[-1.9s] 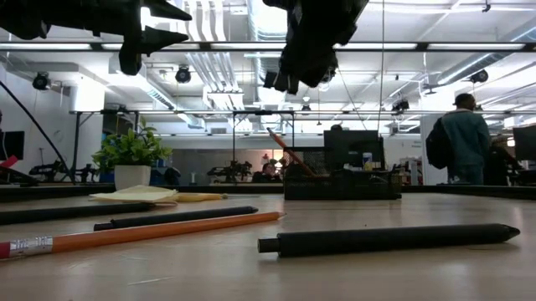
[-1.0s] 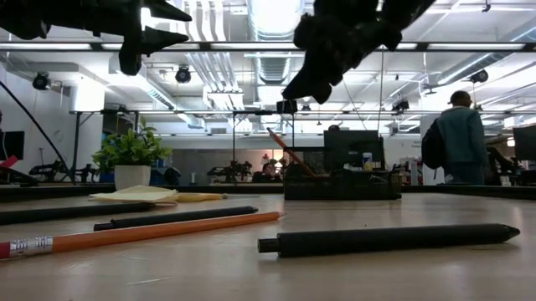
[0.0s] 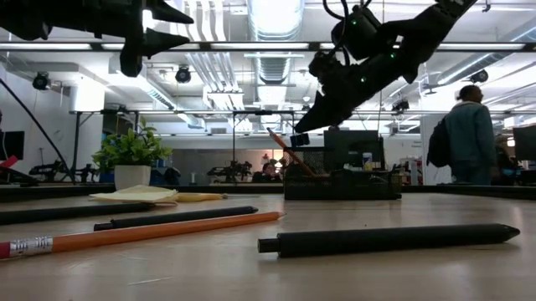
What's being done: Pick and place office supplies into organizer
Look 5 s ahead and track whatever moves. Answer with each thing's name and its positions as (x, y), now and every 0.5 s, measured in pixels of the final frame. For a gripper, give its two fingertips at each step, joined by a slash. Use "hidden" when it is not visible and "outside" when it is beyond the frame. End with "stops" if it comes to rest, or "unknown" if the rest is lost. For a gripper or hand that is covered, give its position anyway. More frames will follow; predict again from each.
dark blue binder clip: (300, 140) (297, 154) (301, 167) (296, 171) (294, 168) (293, 167) (289, 181) (286, 187) stops
black mesh desk organizer: (338, 178) (338, 178) (338, 178) (334, 178) (333, 178) (333, 178) (329, 178) stops
orange pencil: (296, 156) (296, 156) (296, 156) (291, 156) (291, 156) (291, 156) (287, 156) stops
robot's right gripper: (293, 131)/(293, 131) (293, 150)/(293, 150) (294, 162)/(294, 162) (289, 164)/(289, 164) (286, 159)/(286, 159) (285, 158)/(285, 158) (283, 171)/(283, 171) (282, 173)/(282, 173) (281, 173)/(281, 173) (280, 173)/(282, 172) (276, 133)/(279, 134)

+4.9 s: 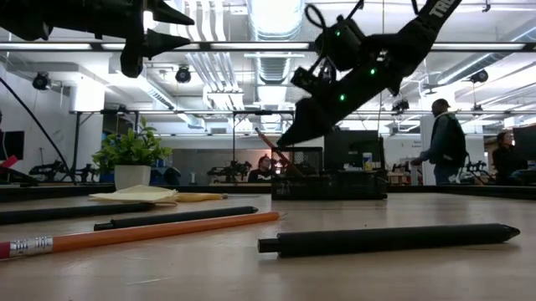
robot's right gripper: (277, 145)/(279, 144) (286, 100)/(288, 103) (302, 96)/(304, 102) (329, 88)/(329, 98) (392, 67)/(390, 82) (469, 50)/(464, 73) outside outside outside outside outside

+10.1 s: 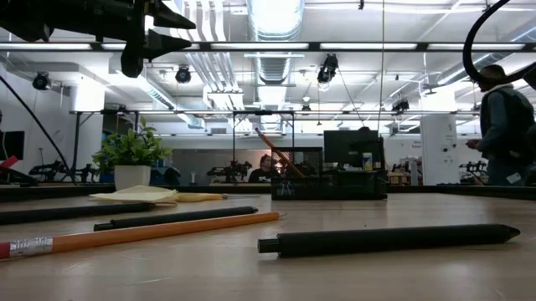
black binder clip: hidden hidden hidden (513, 126) (465, 121) (392, 115) (345, 124) (336, 130) (332, 134) (324, 126) (313, 148)
robot's left gripper: (190, 36)/(193, 20) (190, 36)/(193, 20) (190, 36)/(193, 20) (190, 36)/(193, 20) (190, 36)/(193, 20) (190, 36)/(193, 20) (190, 36)/(193, 20) (190, 36)/(193, 20) (189, 37)/(193, 22) (188, 42)/(193, 28) (192, 47)/(198, 33)
robot's right gripper: outside outside outside outside (473, 106)/(473, 106) (377, 96)/(377, 96) (342, 110)/(342, 110) (330, 117)/(330, 117) (325, 121)/(325, 121) (318, 112)/(318, 112) (307, 136)/(307, 136)

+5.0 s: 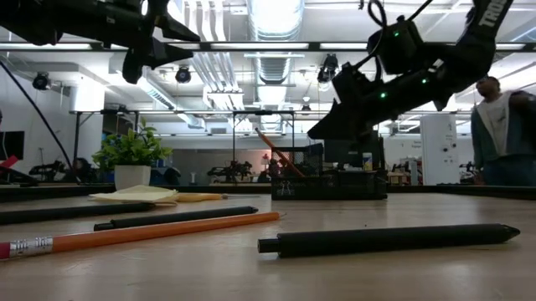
black binder clip: (313, 148) (296, 152) (301, 163) (304, 168) (305, 171) (308, 176) (312, 181) (315, 186) stops
robot's right gripper: (307, 136)/(307, 136) (288, 140)/(288, 140) (293, 153)/(293, 153) (296, 158)/(296, 158) (297, 159)/(297, 159) (299, 164)/(299, 164) (304, 170)/(304, 170) (307, 174)/(307, 174) stops

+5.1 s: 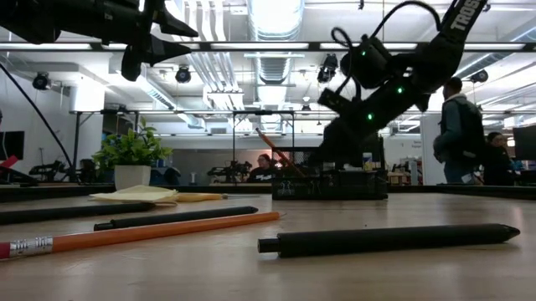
robot's right gripper: (306, 164)/(307, 163) (302, 117)/(307, 120) (313, 92)/(316, 98) (329, 80)/(331, 91) (349, 54)/(349, 73) (416, 1)/(411, 36) outside outside outside outside outside

